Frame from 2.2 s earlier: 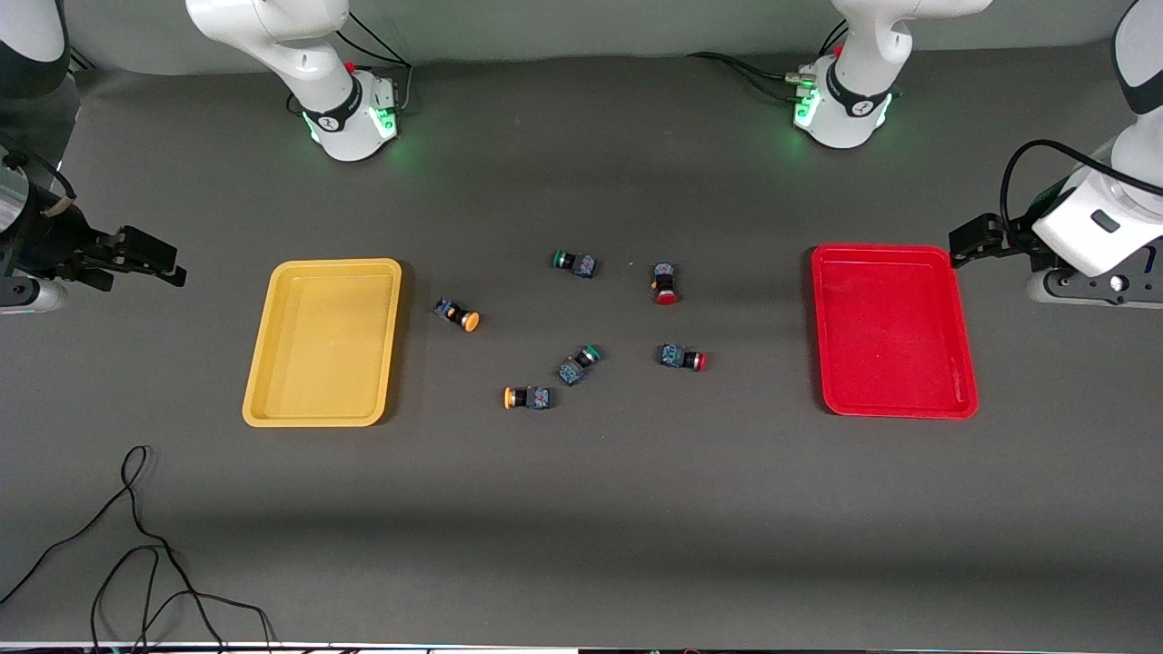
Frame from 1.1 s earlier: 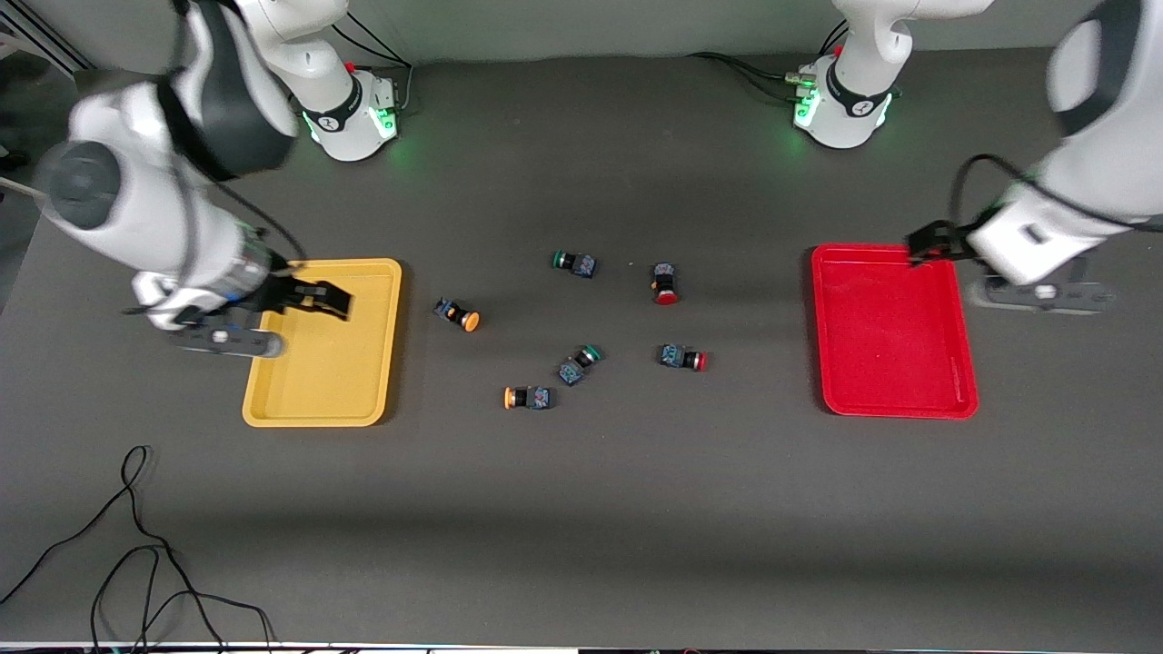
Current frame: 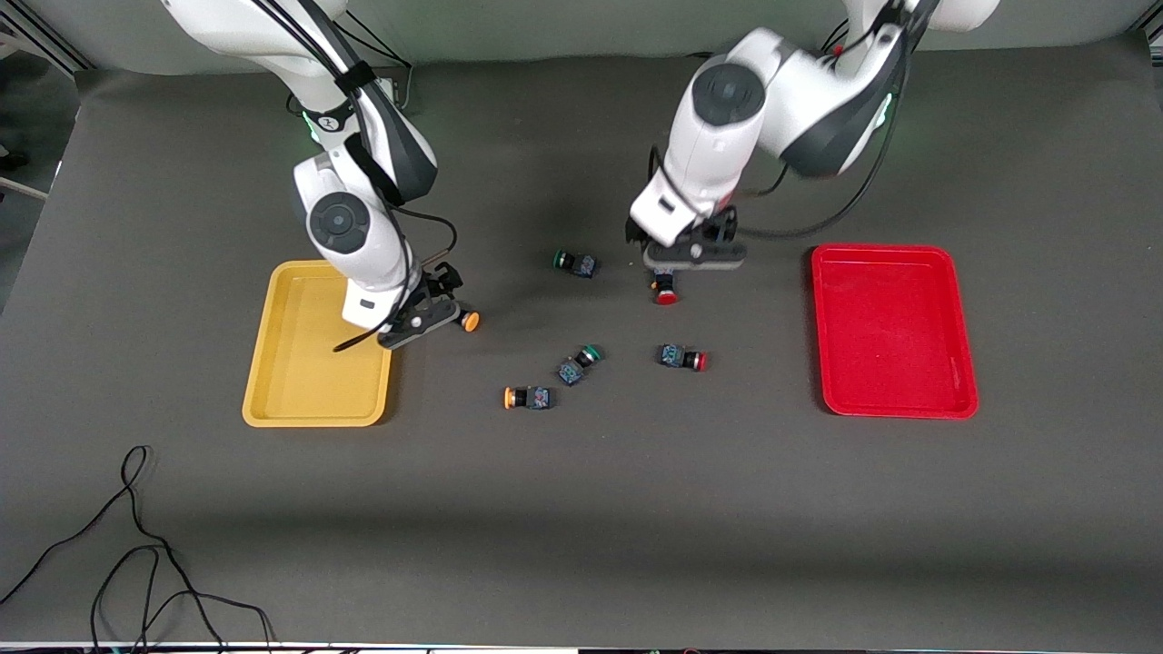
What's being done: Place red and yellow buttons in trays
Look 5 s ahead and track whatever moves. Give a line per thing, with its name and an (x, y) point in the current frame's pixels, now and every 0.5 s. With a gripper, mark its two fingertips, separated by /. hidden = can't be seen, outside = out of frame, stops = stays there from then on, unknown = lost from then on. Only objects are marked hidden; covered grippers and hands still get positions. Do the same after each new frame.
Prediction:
yellow-capped push button: (458, 316) (457, 317) (456, 318) (422, 320) (339, 303) (295, 296) (287, 301) (294, 307) hidden hidden (294, 307)
red-capped push button: (665, 283) hidden hidden hidden hidden hidden (879, 302) (859, 317) (858, 322) (858, 322) hidden
robot's left gripper: (646, 249)/(702, 248) (642, 297)/(690, 297) (645, 296)/(691, 296) (649, 288)/(675, 286) (653, 295)/(674, 292) (764, 294)/(789, 291) (880, 311)/(904, 311) (847, 324)/(869, 325) (863, 328)/(915, 331) (815, 334)/(868, 323) (732, 348)/(765, 305)
robot's right gripper: (403, 319)/(448, 296) (420, 317)/(460, 295) (431, 321)/(464, 303) (428, 319)/(443, 311) (327, 296)/(344, 292) (280, 277)/(295, 274) (278, 297)/(297, 293) (269, 330)/(317, 320) (340, 366)/(392, 374) (440, 387)/(468, 429) (513, 372)/(530, 417)

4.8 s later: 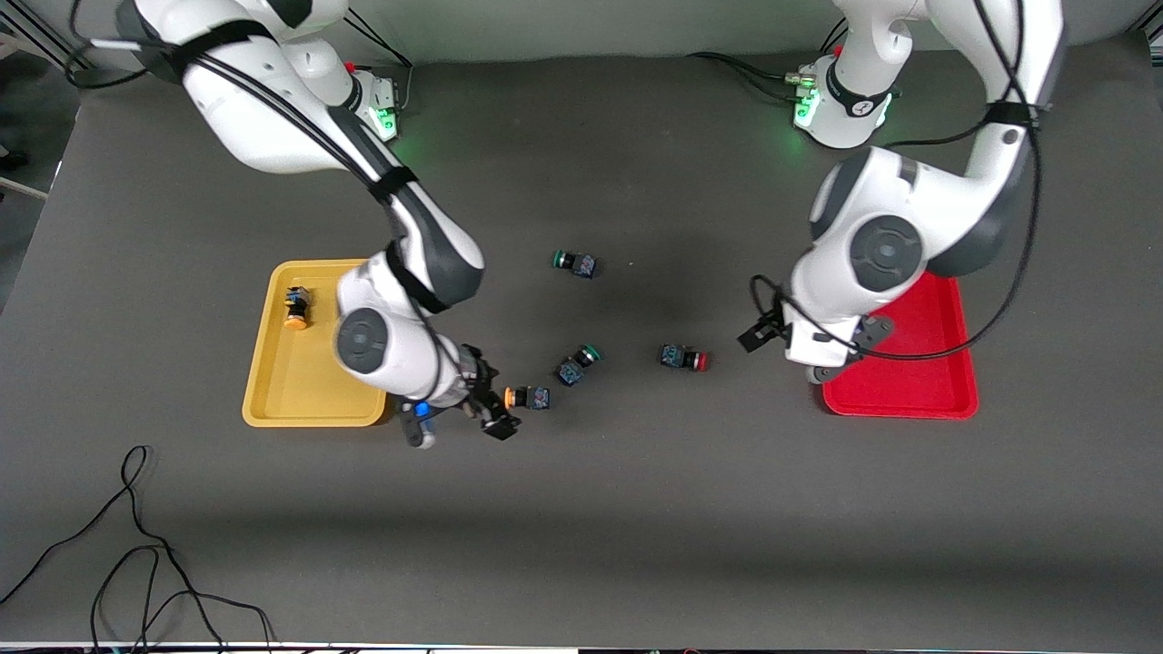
yellow-capped push button: (527, 396) (527, 396) (524, 397) (471, 387) (386, 367) (325, 348) (340, 354) stops
red-capped push button: (681, 358) (681, 358) (681, 358) (681, 360) (716, 363) (788, 367) (893, 342) (910, 327) stops
robot's left gripper: (751, 339)/(794, 305) (702, 366)/(709, 314) (682, 379)/(684, 333) (683, 379)/(684, 342) (699, 391)/(700, 370) (784, 385)/(797, 365) (906, 351)/(929, 343) (904, 332)/(925, 332) (902, 333)/(949, 334) (969, 317)/(1031, 317) (967, 291)/(1037, 296)
robot's right gripper: (496, 377)/(516, 422) (526, 368)/(542, 411) (531, 379)/(540, 404) (493, 376)/(506, 392) (348, 339)/(369, 347) (320, 337)/(339, 340) (309, 345)/(346, 351) (241, 338)/(290, 344) (143, 272)/(202, 275) (121, 259)/(183, 262) (110, 247)/(174, 248)

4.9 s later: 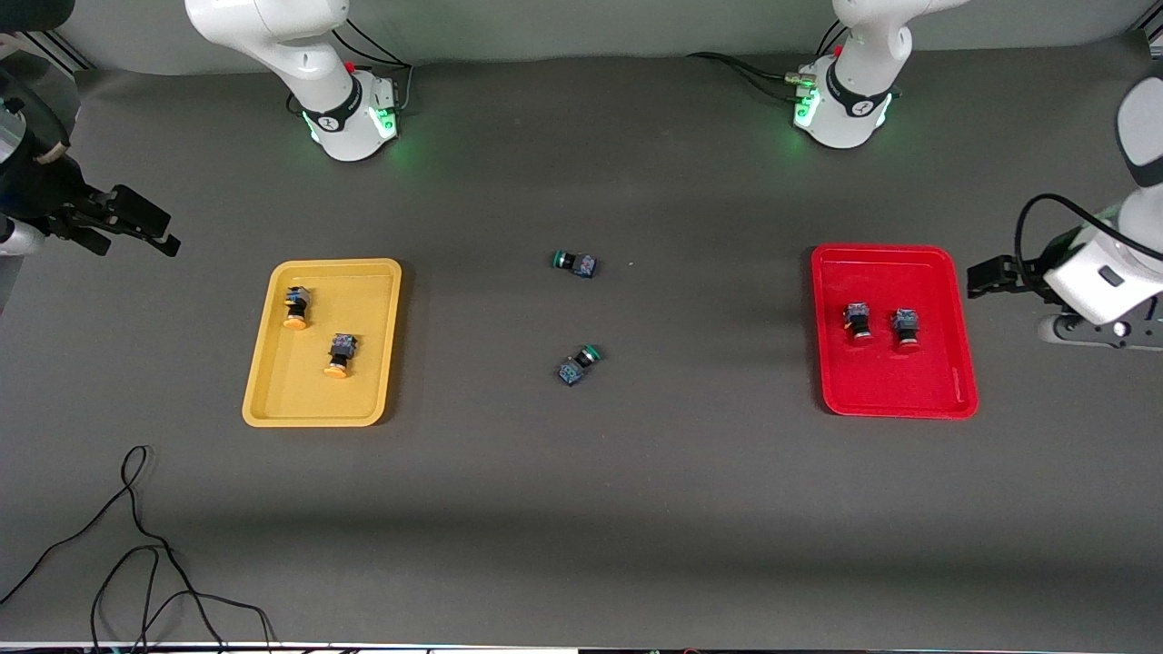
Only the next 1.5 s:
robot's left gripper: (974, 292)/(1044, 296) (948, 276)/(1021, 282) (952, 256)/(1025, 262) (954, 255)/(1027, 260)

